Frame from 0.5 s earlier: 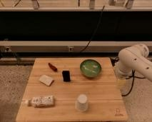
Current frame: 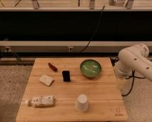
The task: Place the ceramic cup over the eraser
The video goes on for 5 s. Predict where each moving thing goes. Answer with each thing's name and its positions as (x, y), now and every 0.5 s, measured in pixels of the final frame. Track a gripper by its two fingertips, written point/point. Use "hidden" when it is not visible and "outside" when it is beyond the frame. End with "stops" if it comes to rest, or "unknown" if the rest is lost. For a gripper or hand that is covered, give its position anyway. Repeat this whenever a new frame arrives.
robot's right gripper: (118, 88)/(114, 71) (118, 88)/(114, 71) (118, 88)/(114, 71) (111, 91)/(105, 74) (109, 94)/(101, 77) (104, 99)/(95, 82) (98, 103)/(88, 86) (91, 106)/(80, 89) (89, 108)/(78, 92) (88, 109)/(77, 93) (89, 110)/(78, 93)

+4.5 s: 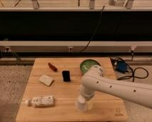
white ceramic cup: (82, 103) (82, 103) (82, 104) (82, 104) (82, 105) (83, 105) (83, 106) (83, 106) (83, 107) stops
robot's right gripper: (88, 109)/(77, 93) (89, 110)/(78, 93) (89, 111)/(78, 94) (89, 111)/(78, 95) (89, 112)/(78, 96) (88, 113)/(78, 97) (88, 113)/(77, 97) (88, 114)/(77, 98) (88, 115)/(78, 98) (89, 115)/(78, 99) (89, 116)/(78, 100)

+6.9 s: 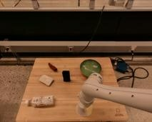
white ceramic cup: (83, 108) (81, 107) (82, 106) (81, 100) (77, 88) (76, 78) (73, 74) (68, 68) (64, 62) (64, 63) (64, 66)
robot's right gripper: (87, 115)/(76, 98) (82, 111)/(77, 103) (80, 105)/(79, 104) (79, 97)/(79, 96) (74, 84)/(73, 83) (73, 75)/(72, 75) (69, 72)/(69, 71) (63, 63)/(62, 63) (62, 62)/(61, 61) (62, 62)/(61, 61) (62, 65)/(61, 64)

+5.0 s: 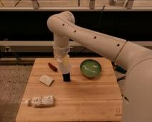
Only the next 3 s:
white ceramic cup: (64, 66) (66, 66) (67, 67) (67, 69) (67, 71) (67, 75) (66, 77)
robot's right gripper: (62, 65)/(61, 64) (63, 65)/(62, 64) (64, 67)/(63, 66) (64, 68)/(63, 67) (66, 72)/(62, 68) (70, 77)/(60, 68) (70, 79)/(59, 69)

